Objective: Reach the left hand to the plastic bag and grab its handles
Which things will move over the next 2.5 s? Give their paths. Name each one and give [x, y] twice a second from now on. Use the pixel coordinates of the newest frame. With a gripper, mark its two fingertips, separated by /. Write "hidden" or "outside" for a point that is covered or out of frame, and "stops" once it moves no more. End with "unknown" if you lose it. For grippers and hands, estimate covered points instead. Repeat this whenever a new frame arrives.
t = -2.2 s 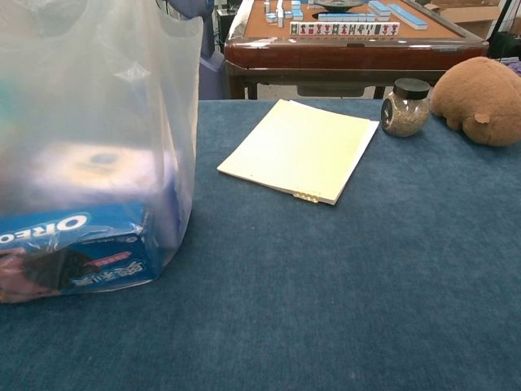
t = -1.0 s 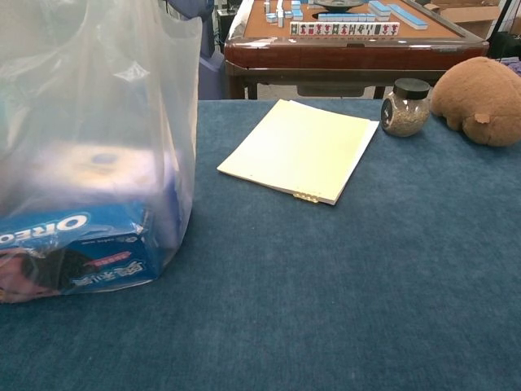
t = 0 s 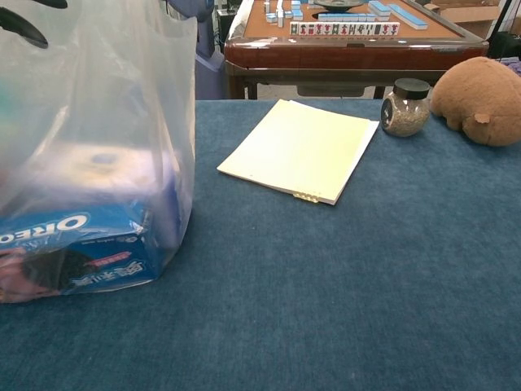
black robot gripper: [47, 46]/[67, 6] [99, 48]/[110, 12] [136, 36]/[149, 6] [163, 17]/[170, 1] [182, 5]/[184, 0] outside

